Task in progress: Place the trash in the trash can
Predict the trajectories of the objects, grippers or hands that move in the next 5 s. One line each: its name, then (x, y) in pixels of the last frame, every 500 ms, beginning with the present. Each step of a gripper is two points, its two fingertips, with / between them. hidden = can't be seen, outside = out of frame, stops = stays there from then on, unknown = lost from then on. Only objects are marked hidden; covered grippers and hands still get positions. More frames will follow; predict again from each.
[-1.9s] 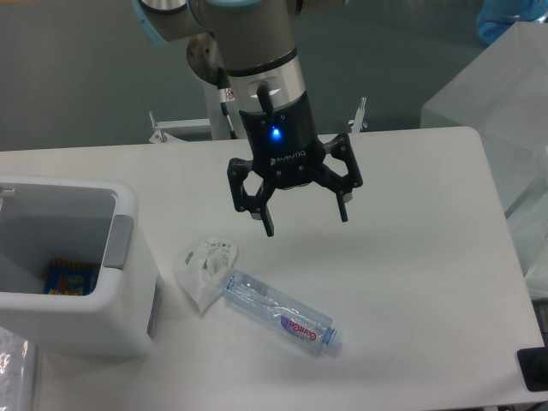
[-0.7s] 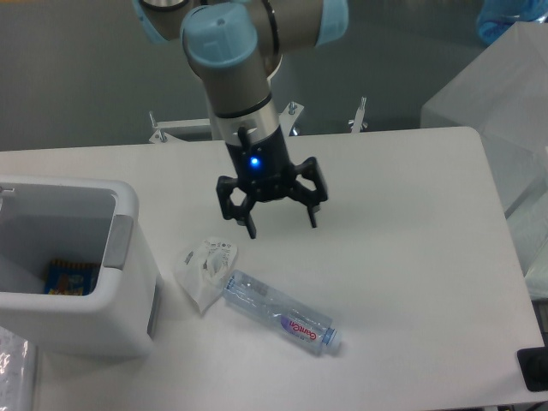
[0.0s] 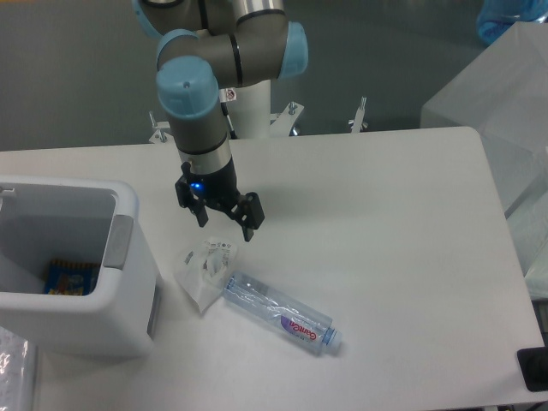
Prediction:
crumpled white plastic wrapper: (205, 272) (205, 272) (205, 272) (205, 272) (204, 282) (202, 285) (188, 283) (209, 297) (198, 275) (97, 234) (52, 235)
gripper: (246, 236)/(204, 223) (235, 253)/(202, 230) (231, 261)/(199, 236) (230, 264)/(201, 241) (222, 261)/(212, 253) (220, 260)/(216, 257) (209, 261)/(205, 258) (223, 264)/(217, 262) (226, 245)/(217, 243) (105, 196)/(95, 193) (70, 198)/(62, 195)

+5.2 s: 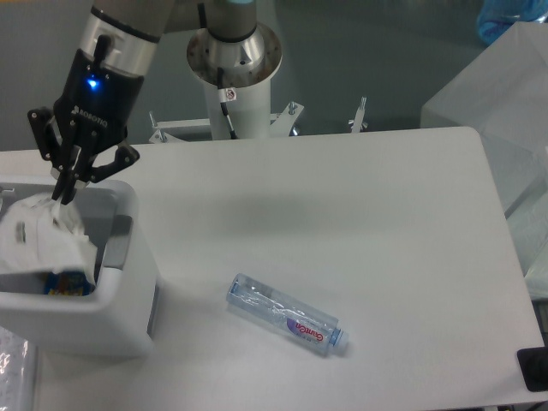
crumpled white plastic wrapper: (45, 240) (50, 277) (49, 272) stops
gripper: (68, 201)/(56, 196) (65, 209)/(45, 200) (178, 223)/(108, 201) (354, 238)/(307, 253) (375, 262)/(342, 288) (396, 285)/(372, 320) (391, 311)/(370, 348) (375, 327)/(354, 366) (361, 332)/(340, 368) (354, 338)/(338, 365) (345, 341)/(331, 363)

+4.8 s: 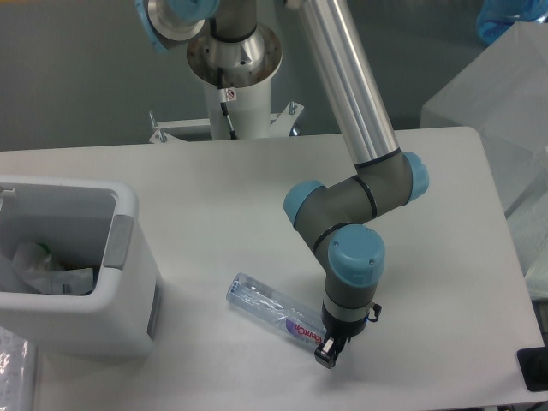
clear plastic water bottle: (285, 314) (284, 314) (287, 313) (289, 311) (291, 309) (296, 302) (290, 280) (235, 257) (141, 233) (79, 243) (49, 255)
gripper: (346, 340)/(330, 364) (343, 343)/(332, 361) (343, 345)/(333, 360) (345, 348)/(338, 358) (351, 346)/(344, 357) (382, 349)/(372, 362) (412, 311)/(397, 324) (323, 272)/(299, 281) (193, 252)/(161, 257) (96, 282)/(62, 285) (66, 297)/(31, 300)

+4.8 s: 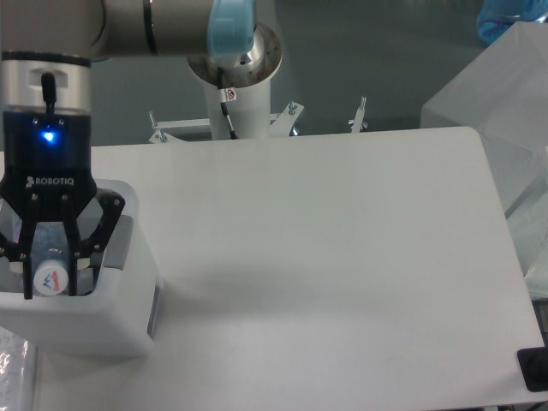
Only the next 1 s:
clear plastic water bottle: (50, 253) (49, 259) (51, 274)
gripper: (64, 293)/(29, 296) (70, 296)/(28, 300) (79, 292)/(28, 296)

